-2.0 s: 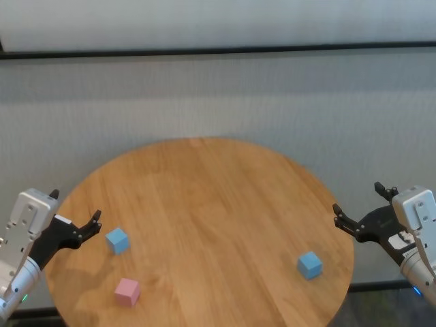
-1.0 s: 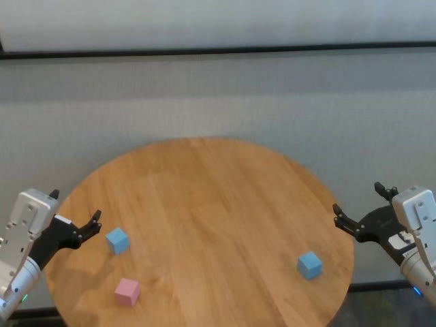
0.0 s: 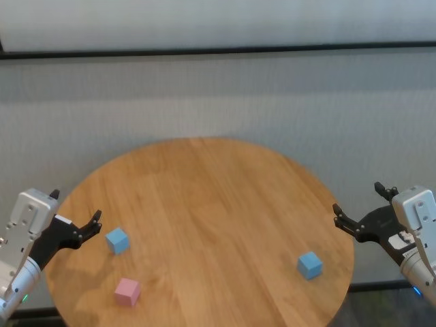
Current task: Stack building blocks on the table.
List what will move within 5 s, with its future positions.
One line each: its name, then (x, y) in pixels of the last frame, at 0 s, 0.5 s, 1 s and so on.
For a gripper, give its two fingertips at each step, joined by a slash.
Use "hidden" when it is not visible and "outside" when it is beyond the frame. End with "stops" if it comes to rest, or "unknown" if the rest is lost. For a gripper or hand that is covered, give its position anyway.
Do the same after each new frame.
robot's left gripper: (55, 188)/(95, 207) (56, 188)/(95, 208) (67, 196)/(105, 217) (85, 222)/(120, 244) (97, 247)/(130, 269) (98, 256)/(131, 276) (99, 260)/(133, 278) (102, 263)/(136, 281) (104, 265)/(138, 285) (107, 269)/(141, 289) (108, 271)/(142, 290)

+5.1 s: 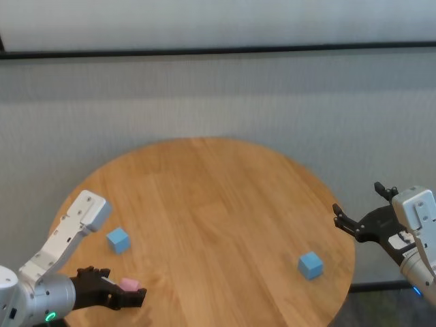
pink cube: (127, 292) (127, 292) (127, 292) (127, 292) (127, 292) (127, 292) (127, 292) (125, 290) (125, 283) (136, 266) (159, 264)
robot's left gripper: (108, 271)/(142, 290) (111, 270)/(144, 288) (110, 271)/(144, 288) (109, 271)/(143, 288) (107, 274)/(141, 291) (107, 277)/(140, 294) (110, 278)/(137, 291) (115, 280)/(132, 288) (119, 273)/(132, 280) (136, 253)/(148, 261) (162, 241)/(174, 251)

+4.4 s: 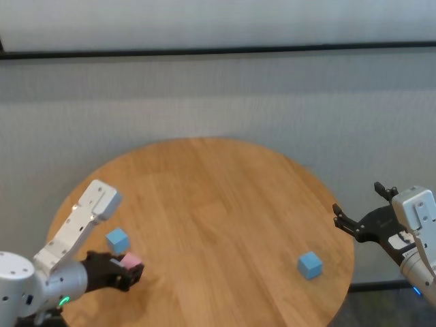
pink cube: (131, 266) (154, 264) (177, 262) (195, 262) (197, 265) (197, 267) stops
robot's left gripper: (131, 257)/(144, 265) (158, 242)/(169, 251) (179, 243)/(190, 254) (194, 252)/(203, 263) (196, 255)/(206, 267) (195, 253)/(208, 269) (194, 242)/(215, 265) (161, 188)/(192, 207) (94, 158)/(133, 169) (87, 157)/(127, 167) (90, 157)/(130, 168)

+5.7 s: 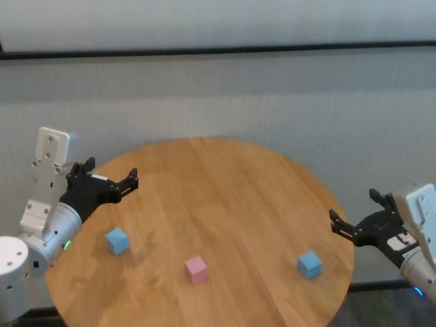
robot's right gripper: (329, 216)/(365, 199) (307, 241)/(341, 226) (293, 259)/(325, 242) (290, 266)/(321, 247) (291, 273)/(322, 254) (290, 273)/(322, 255) (290, 272)/(321, 255) (290, 271)/(322, 255) (291, 270)/(323, 254) (292, 269)/(321, 255) (297, 267)/(316, 257)

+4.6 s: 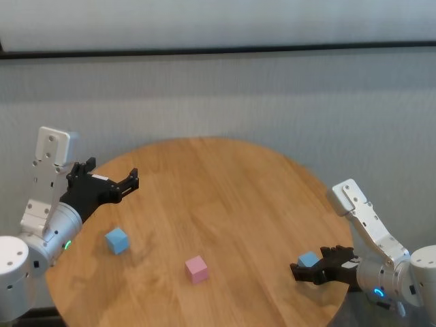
blue cube: (310, 265) (310, 265) (307, 261) (277, 249) (236, 243) (216, 254) (204, 264) (199, 267) (198, 264) (198, 259) (196, 256)
robot's right gripper: (293, 269)/(320, 255) (298, 267)/(315, 258) (296, 261)/(308, 254) (264, 247)/(274, 237) (225, 248)/(235, 238) (203, 259)/(213, 248) (194, 270)/(204, 259) (189, 272)/(200, 262) (188, 269)/(199, 259) (186, 263)/(197, 253) (184, 258)/(196, 249)

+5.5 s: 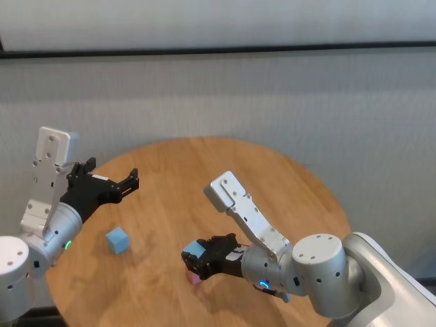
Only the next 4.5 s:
robot's left gripper: (92, 158)/(131, 169) (92, 158)/(131, 169) (92, 158)/(131, 169) (92, 158)/(131, 169) (92, 158)/(131, 169) (92, 158)/(131, 169) (92, 158)/(131, 169) (92, 158)/(131, 169) (92, 159)/(131, 169) (100, 175)/(137, 189)
robot's right gripper: (184, 258)/(196, 249) (186, 260)/(197, 251) (185, 261)/(197, 252) (185, 263)/(196, 254) (184, 263)/(196, 254) (180, 266)/(200, 251) (173, 259)/(201, 237) (194, 216)/(227, 196) (243, 179)/(277, 158) (252, 174)/(287, 152)

